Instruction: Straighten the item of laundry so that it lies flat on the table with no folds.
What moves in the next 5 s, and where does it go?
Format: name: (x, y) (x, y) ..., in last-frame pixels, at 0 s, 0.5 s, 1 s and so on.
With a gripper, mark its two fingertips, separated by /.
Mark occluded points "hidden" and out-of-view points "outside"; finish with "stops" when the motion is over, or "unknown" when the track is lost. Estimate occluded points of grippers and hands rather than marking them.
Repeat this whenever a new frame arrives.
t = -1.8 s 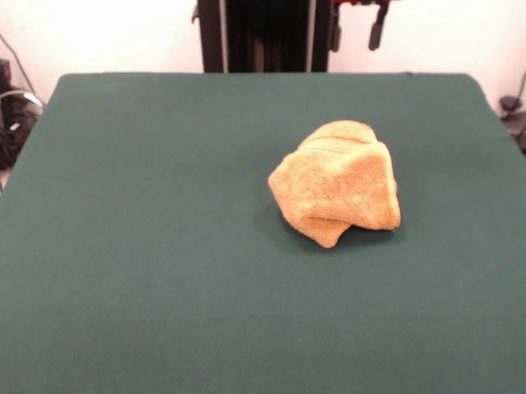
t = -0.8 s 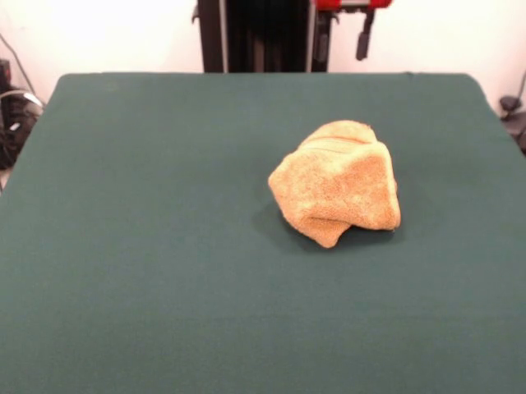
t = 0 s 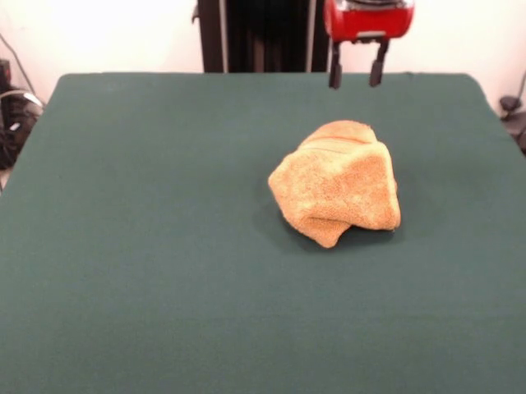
gripper: (371, 83)/(342, 85) (383, 98)/(354, 100) (383, 109)/(353, 111) (377, 123)/(348, 123) (373, 135)/(344, 135) (370, 141)/(341, 141) (368, 151)/(340, 151) (358, 163)/(348, 163) (351, 164)/(351, 164) stops

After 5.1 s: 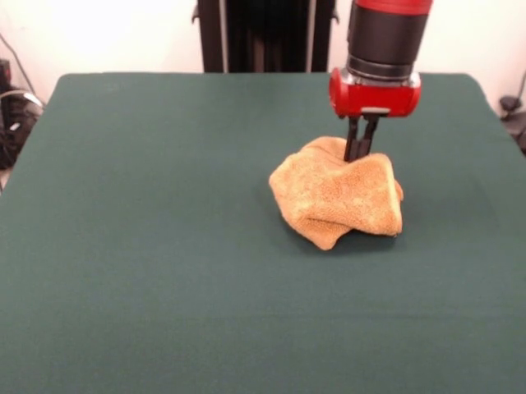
gripper: (356, 160)/(356, 160) (360, 157)/(360, 157) (360, 158)/(360, 158) (360, 158)/(360, 158) (376, 159)/(345, 157) (376, 160)/(344, 158) (380, 151)/(346, 150) (387, 135)/(352, 134) (414, 133)/(378, 133) (434, 140)/(397, 141) (440, 152)/(406, 152)

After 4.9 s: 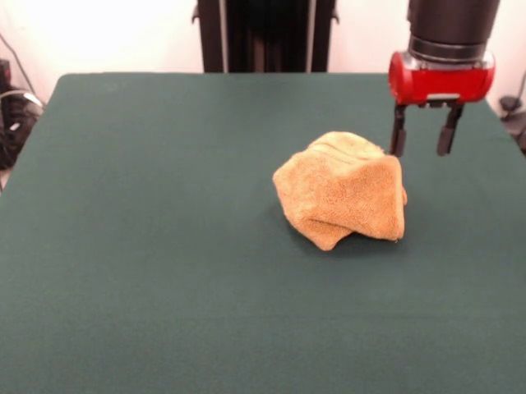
gripper: (439, 152)/(405, 152) (435, 154)/(402, 153) (415, 155)/(382, 152) (393, 159)/(360, 155) (392, 162)/(360, 157) (385, 171)/(351, 167) (389, 181)/(354, 178) (413, 178)/(377, 176) (424, 159)/(385, 157) (430, 153)/(393, 151) (423, 159)/(387, 157)

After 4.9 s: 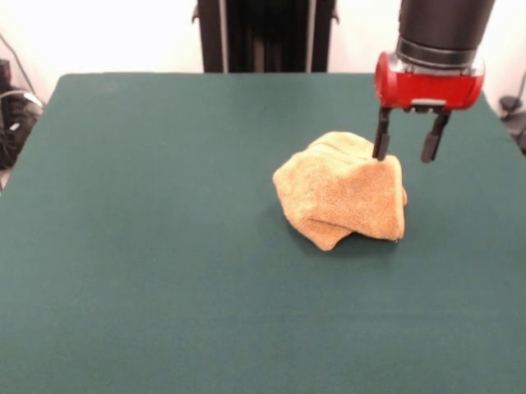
orange towel: (343, 190) (343, 190) (339, 191) (338, 191) (337, 191) (338, 190) (342, 184) (345, 180) (346, 179) (346, 181) (346, 185)
gripper: (423, 159)/(387, 157) (410, 166)/(377, 163) (397, 172)/(365, 169) (389, 172)/(372, 170) (379, 171)/(379, 171) (380, 171)/(380, 171) (393, 155)/(393, 155) (399, 148)/(399, 148) (399, 147)/(399, 147) (407, 123)/(407, 123) (418, 101)/(418, 101)

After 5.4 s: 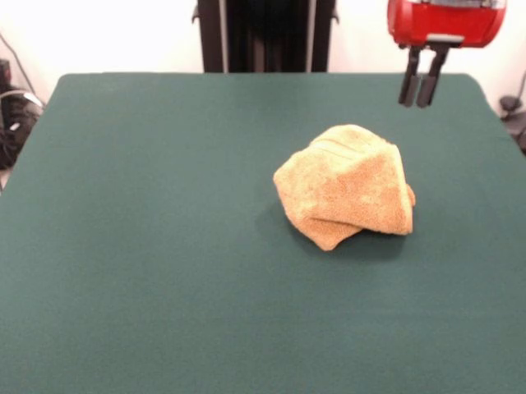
gripper: (420, 102)/(414, 102) (436, 104)/(398, 102) (427, 123)/(391, 121) (417, 141)/(382, 138) (413, 149)/(379, 145) (399, 160)/(367, 157) (390, 167)/(359, 164) (384, 170)/(362, 167) (373, 169)/(373, 169) (378, 165)/(378, 165) (393, 145)/(393, 145)

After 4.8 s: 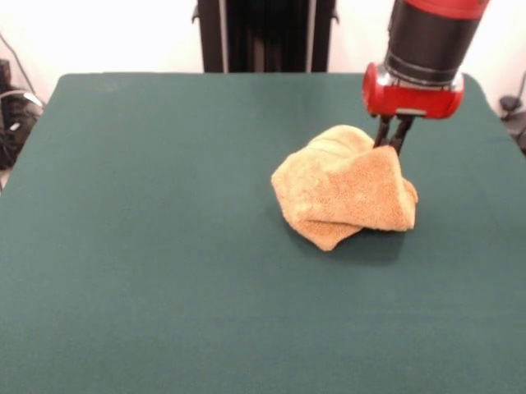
orange towel: (343, 186) (351, 181) (357, 179) (365, 175) (382, 159) (391, 140) (404, 136) (427, 124) (424, 120) (415, 132) (362, 129)
gripper: (384, 159)/(384, 159) (396, 140)/(396, 140) (400, 136)/(400, 136) (399, 124)/(399, 124) (415, 78)/(415, 78) (418, 49)/(418, 49) outside outside outside outside outside

